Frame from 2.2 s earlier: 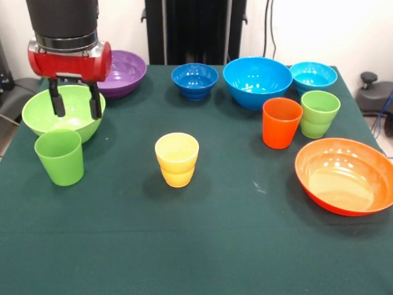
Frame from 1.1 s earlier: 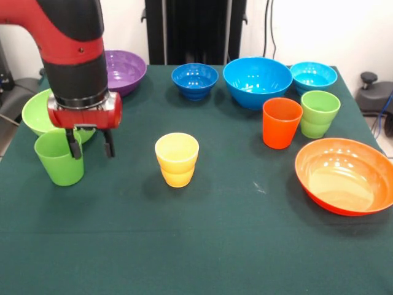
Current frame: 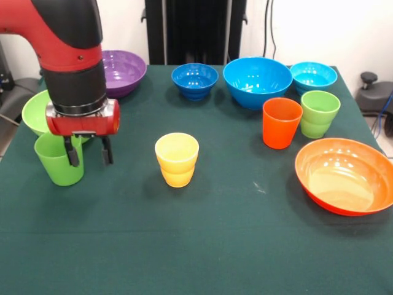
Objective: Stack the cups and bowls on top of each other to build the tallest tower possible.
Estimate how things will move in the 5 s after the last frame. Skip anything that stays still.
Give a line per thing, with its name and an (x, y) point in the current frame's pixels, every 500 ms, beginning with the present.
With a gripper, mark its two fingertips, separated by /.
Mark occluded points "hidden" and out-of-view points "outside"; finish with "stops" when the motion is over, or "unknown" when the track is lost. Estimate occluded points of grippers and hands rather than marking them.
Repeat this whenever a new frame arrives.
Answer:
smooth green cup: (60, 157) (60, 157) (60, 157) (60, 157) (60, 157) (60, 157) (60, 157) (60, 156) (61, 152) (63, 148) (62, 149)
gripper: (107, 165)/(86, 166) (85, 151)/(59, 151) (71, 138)/(44, 137) (79, 139)/(53, 138) (96, 135)/(71, 135) (98, 134)/(74, 134) (94, 135)/(71, 136) (96, 138)/(73, 138) (100, 139)/(77, 140) (88, 144)/(88, 144) (88, 145)/(88, 145)

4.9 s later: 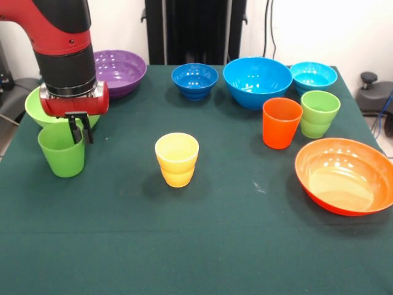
smooth green cup: (62, 149) (64, 147) (64, 131) (79, 116) (105, 109) (133, 112) (145, 108) (145, 103) (148, 103) (160, 103) (167, 106)
gripper: (88, 145)/(88, 145) (86, 140)/(86, 140) (87, 122)/(87, 122) (99, 103)/(99, 103) (136, 95)/(136, 95) (164, 99)/(164, 99) (171, 95)/(171, 95) (171, 92)/(171, 92) (171, 92)/(171, 92) (186, 93)/(186, 93) (191, 93)/(191, 93)

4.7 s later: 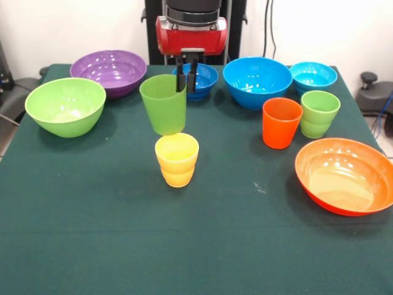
smooth green cup: (165, 103) (168, 108) (172, 116) (177, 122) (177, 122) (170, 116) (163, 113) (164, 116) (167, 121) (165, 126) (161, 129)
yellow cup: (177, 159) (177, 159) (176, 155) (177, 151) (176, 155) (171, 158) (170, 157) (169, 153) (169, 150) (167, 154) (165, 156)
gripper: (189, 92)/(189, 92) (192, 96)/(192, 96) (197, 109)/(197, 109) (201, 114)/(201, 114) (203, 112)/(203, 112) (195, 103)/(195, 103) (187, 101)/(187, 101) (188, 108)/(188, 108) (192, 115)/(192, 115) (189, 117)/(189, 117) (186, 119)/(186, 119)

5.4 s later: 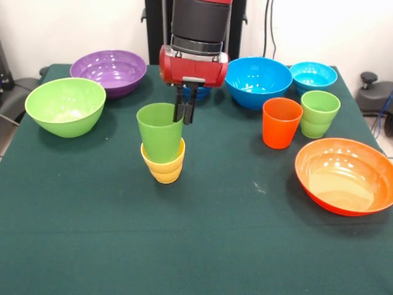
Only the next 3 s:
smooth green cup: (160, 133) (166, 139) (166, 143) (164, 143) (159, 137) (153, 129) (153, 120)
gripper: (186, 123)/(186, 123) (190, 131)/(190, 131) (190, 135)/(190, 135) (189, 137)/(189, 137) (185, 132)/(185, 132) (180, 122)/(180, 122) (178, 109)/(178, 109)

